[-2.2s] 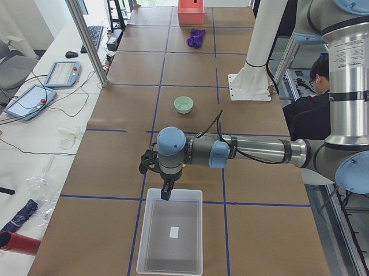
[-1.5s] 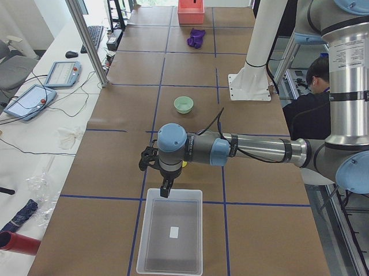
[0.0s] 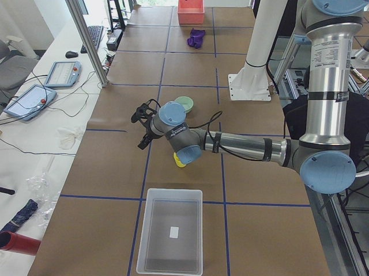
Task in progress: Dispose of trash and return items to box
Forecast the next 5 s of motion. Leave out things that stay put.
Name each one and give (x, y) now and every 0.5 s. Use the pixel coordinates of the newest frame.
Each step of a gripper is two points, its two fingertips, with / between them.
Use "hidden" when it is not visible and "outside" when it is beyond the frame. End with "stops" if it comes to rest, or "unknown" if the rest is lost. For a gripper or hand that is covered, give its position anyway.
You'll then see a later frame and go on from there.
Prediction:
yellow cup: (180, 159) (180, 159) (180, 159) (180, 158) (180, 158) (180, 159) (165, 178) (155, 197) (151, 209) (154, 210) (156, 210)
robot's left gripper: (141, 145)/(153, 131) (160, 160)/(165, 146) (173, 166)/(175, 155) (177, 167)/(179, 158) (180, 161)/(180, 161) (179, 160)/(179, 160) (161, 178)/(162, 178) (148, 208)/(148, 207) (147, 210)/(148, 210) (153, 206)/(153, 205) (149, 207)/(158, 194)

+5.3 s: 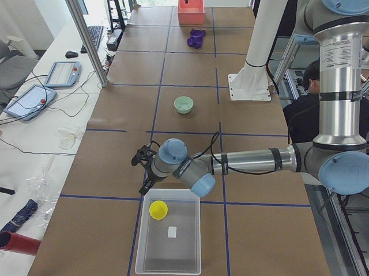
purple cloth: (196, 38) (196, 38) (196, 38) (196, 37) (194, 33) (193, 30) (190, 19) (186, 3) (182, 2) (182, 6) (181, 10)
robot's left gripper: (144, 191)/(156, 175) (141, 171)/(153, 156) (140, 167)/(152, 153) (139, 166)/(152, 152) (140, 167)/(152, 152) (140, 167)/(152, 152) (140, 166)/(152, 152) (140, 166)/(152, 152) (140, 166)/(152, 152) (140, 166)/(152, 151) (141, 158)/(152, 142)
robot's right gripper: (187, 5)/(185, 2) (187, 22)/(186, 17) (195, 38)/(193, 32) (198, 42)/(196, 37) (196, 39)/(195, 39) (192, 28)/(192, 28) (190, 4)/(190, 4) outside outside outside outside

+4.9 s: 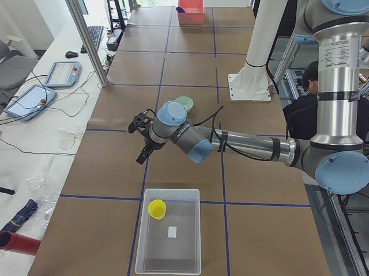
light green bowl: (183, 105) (183, 105) (183, 105) (183, 105) (183, 104) (182, 104) (171, 113) (160, 122) (154, 151) (160, 184) (177, 211)
robot's left gripper: (141, 160)/(152, 145) (154, 136)/(160, 121) (169, 119)/(171, 105) (181, 111)/(180, 102) (184, 115)/(183, 108) (184, 110)/(184, 109) (177, 104)/(177, 104) (156, 118)/(156, 117) (144, 155)/(144, 155) (155, 196)/(155, 196) (169, 220)/(169, 219)

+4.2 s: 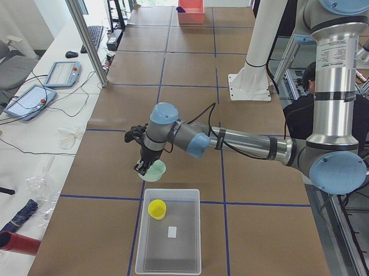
light green bowl: (152, 170) (168, 197) (178, 217) (174, 225) (171, 232) (169, 237) stops
robot's left gripper: (144, 177)/(144, 176) (164, 209)/(164, 208) (170, 224)/(171, 224) (162, 229)/(175, 215) (161, 204)/(171, 186) (177, 207)/(182, 186) (187, 209)/(191, 189) (177, 201)/(180, 181) (176, 208)/(178, 186) (178, 215)/(182, 193) (173, 212)/(178, 190)
robot's right gripper: outside outside outside outside (191, 1)/outside (194, 2)/outside (196, 4)/outside stops

